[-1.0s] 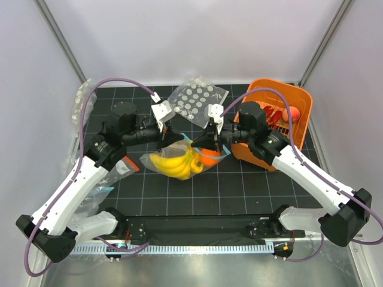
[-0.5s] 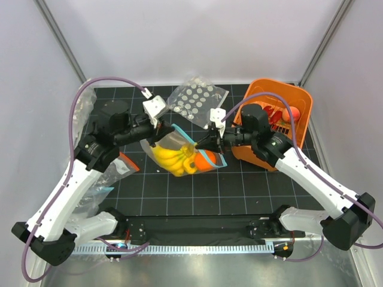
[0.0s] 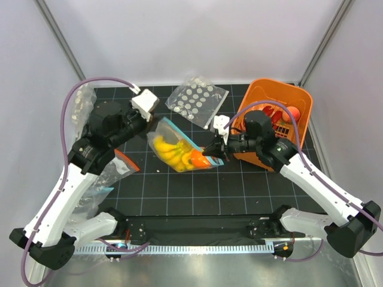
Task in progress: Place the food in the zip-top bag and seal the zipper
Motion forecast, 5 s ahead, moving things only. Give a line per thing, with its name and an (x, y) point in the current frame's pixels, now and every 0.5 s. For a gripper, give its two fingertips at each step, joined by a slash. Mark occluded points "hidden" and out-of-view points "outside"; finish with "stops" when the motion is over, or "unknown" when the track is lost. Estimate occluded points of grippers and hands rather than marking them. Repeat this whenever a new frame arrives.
clear zip-top bag of fruit with blue zipper: (180, 149) (196, 167) (198, 168) (200, 168) (201, 169) (200, 171) (198, 170) (198, 169) (190, 173) (183, 201) (183, 204)
robot's left gripper: (158, 116)/(158, 116) (150, 107)/(155, 111) (173, 118)/(180, 133) (193, 134)/(196, 149) (202, 154)/(202, 154) (200, 155)/(200, 155) (192, 154)/(192, 154) (193, 153)/(193, 153) (185, 143)/(191, 156) (130, 101)/(154, 98) (123, 86)/(147, 78)
robot's right gripper: (203, 152)/(203, 151) (213, 166)/(213, 166) (205, 143)/(205, 143) (210, 153)/(211, 152) (212, 156)/(212, 155) (217, 157)/(217, 156) (226, 158)/(226, 158) (229, 158)/(230, 157) (231, 168)/(242, 147) (231, 120)/(255, 114) (244, 84)/(270, 86)

